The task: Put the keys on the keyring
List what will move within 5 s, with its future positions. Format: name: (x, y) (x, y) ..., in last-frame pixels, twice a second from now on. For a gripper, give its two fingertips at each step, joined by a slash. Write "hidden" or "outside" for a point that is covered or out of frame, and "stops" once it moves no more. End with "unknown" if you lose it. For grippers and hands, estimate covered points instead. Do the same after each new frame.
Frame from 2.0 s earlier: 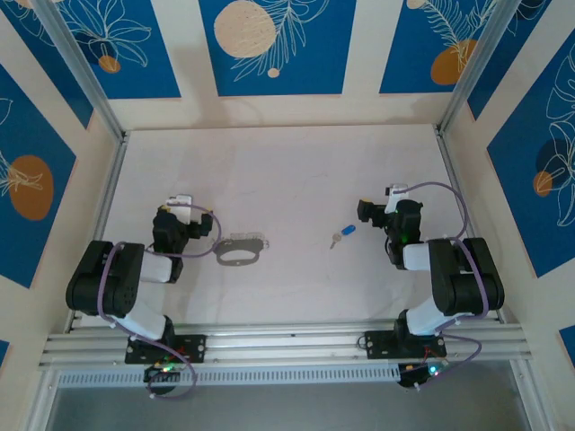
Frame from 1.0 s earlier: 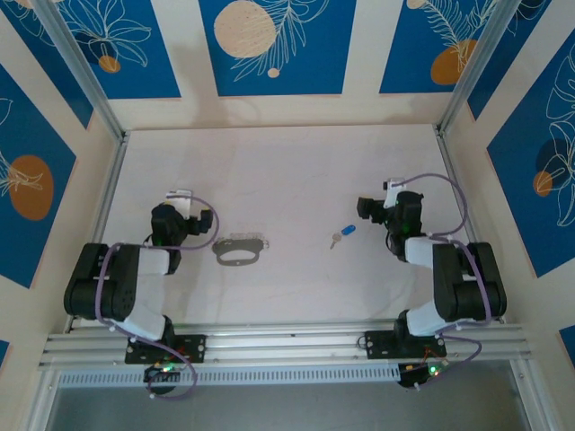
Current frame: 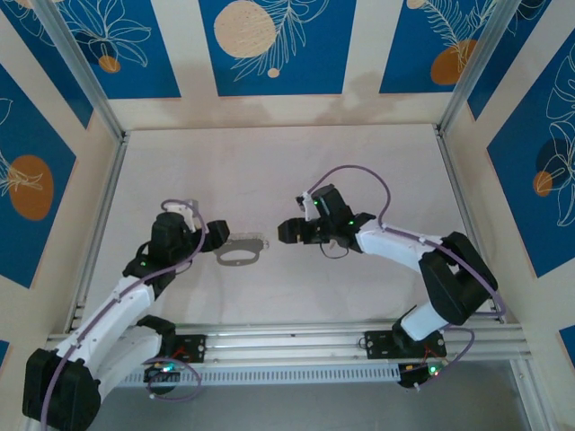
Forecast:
robot's left gripper: (204, 229)/(225, 225) (213, 240)/(233, 236) (217, 239)/(237, 236) (221, 238)/(241, 234) (221, 236)/(241, 233) (221, 235)/(241, 232) (221, 235)/(241, 232) (221, 235)/(242, 232) (223, 236)/(243, 234) (247, 249)/(264, 248) (259, 248)/(270, 245)
robot's right gripper: (279, 234)/(294, 233) (264, 254)/(279, 253) (256, 247)/(271, 246) (251, 241)/(266, 240) (258, 234)/(272, 234) (259, 241)/(271, 241) (255, 241)/(264, 240) (257, 254)/(264, 253) (263, 245)/(275, 243) (279, 241)/(294, 240) (290, 241)/(304, 241)

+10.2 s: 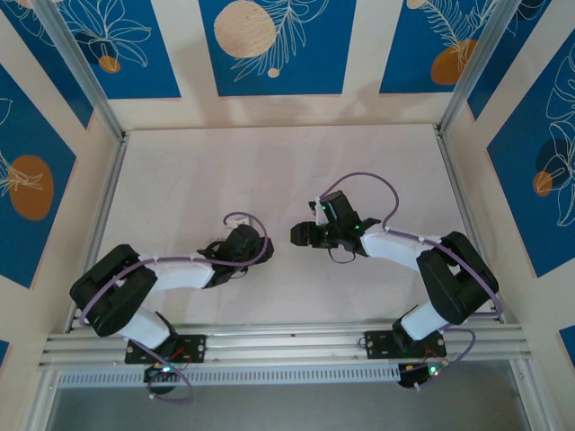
metal key holder plate with rings: (237, 250) (237, 250) (239, 250) (239, 250) (239, 250) (239, 250) (239, 250) (239, 250) (244, 246) (258, 225) (279, 197)
robot's left gripper: (257, 248)/(269, 244) (258, 247)/(270, 244) (266, 242)/(278, 240) (265, 233)/(277, 231) (229, 218)/(242, 214) (222, 225)/(235, 221) (221, 225)/(233, 221) (221, 225)/(233, 221) (221, 225)/(233, 221) (229, 197)/(243, 194) (267, 162)/(275, 163)
robot's right gripper: (293, 236)/(307, 237) (293, 236)/(307, 237) (293, 236)/(308, 237) (287, 243)/(299, 244) (269, 250)/(277, 250) (262, 248)/(270, 248) (262, 246)/(267, 247) (264, 247)/(268, 247) (268, 248)/(269, 248) (281, 205)/(282, 205) (289, 178)/(290, 178)

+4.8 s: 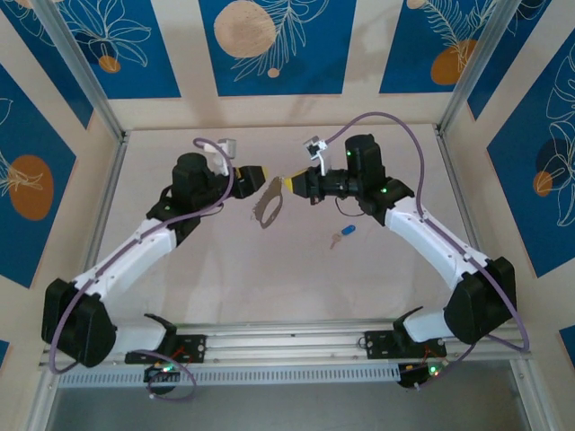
metal key holder plate with rings: (268, 202) (296, 190) (291, 197) (291, 197) (292, 197) (292, 196) (291, 193) (292, 190) (293, 188) (296, 187) (298, 189)
robot's left gripper: (254, 170)/(265, 170) (275, 157)/(280, 160) (280, 164)/(283, 167) (282, 167)/(285, 170) (284, 170)/(286, 172) (291, 173)/(292, 174) (294, 175)/(294, 175) (293, 164)/(293, 164) stops
robot's right gripper: (285, 182)/(286, 182) (292, 176)/(293, 176) (292, 177)/(292, 177) (291, 176)/(291, 176) (292, 175)/(292, 175) (292, 175)/(292, 175) (321, 170)/(327, 168) (324, 168)/(328, 165) (307, 168)/(311, 163) (299, 165)/(302, 161) (301, 163)/(301, 162)

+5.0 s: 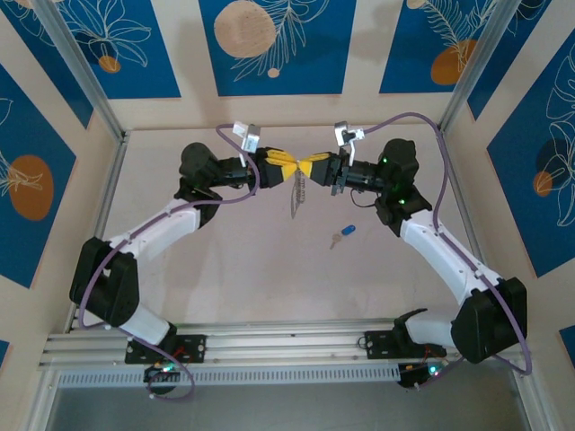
metal key holder plate with rings: (298, 189) (297, 187) (297, 185) (300, 183) (298, 183) (305, 190) (299, 197) (297, 198) (299, 198) (305, 193) (312, 184)
robot's left gripper: (296, 162)/(296, 166) (287, 154)/(286, 165) (293, 155)/(291, 164) (297, 153)/(295, 162) (299, 160)/(299, 160) (303, 164)/(303, 164) (298, 170)/(298, 170) (299, 173)/(299, 174) (298, 173)/(298, 173) (287, 152)/(294, 168) (293, 147)/(297, 158)
robot's right gripper: (300, 163)/(301, 162) (309, 162)/(309, 162) (306, 158)/(306, 158) (303, 158)/(303, 158) (302, 158)/(303, 158) (326, 169)/(332, 160) (320, 178)/(324, 170) (305, 174)/(307, 166) (301, 171)/(301, 170) (314, 166)/(314, 166) (322, 154)/(322, 154)

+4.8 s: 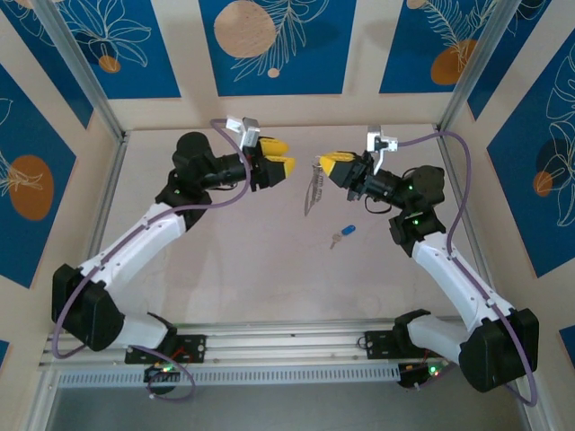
metal key holder plate with rings: (314, 187) (308, 181) (310, 185) (306, 188) (305, 190) (294, 192) (286, 203) (291, 206) (289, 209) (292, 210) (294, 212)
robot's left gripper: (289, 148)/(295, 161) (297, 146)/(298, 154) (305, 152)/(305, 159) (309, 157)/(309, 157) (307, 168)/(307, 168) (296, 168)/(296, 168) (285, 182)/(286, 182) (287, 186)/(287, 186) (289, 190)/(289, 190) (291, 191)/(291, 191) (293, 192)/(293, 193)
robot's right gripper: (321, 158)/(322, 158) (315, 154)/(315, 154) (312, 152)/(312, 152) (312, 152)/(312, 151) (337, 155)/(342, 148) (338, 171)/(345, 172) (347, 213)/(357, 220) (335, 224)/(346, 232) stops

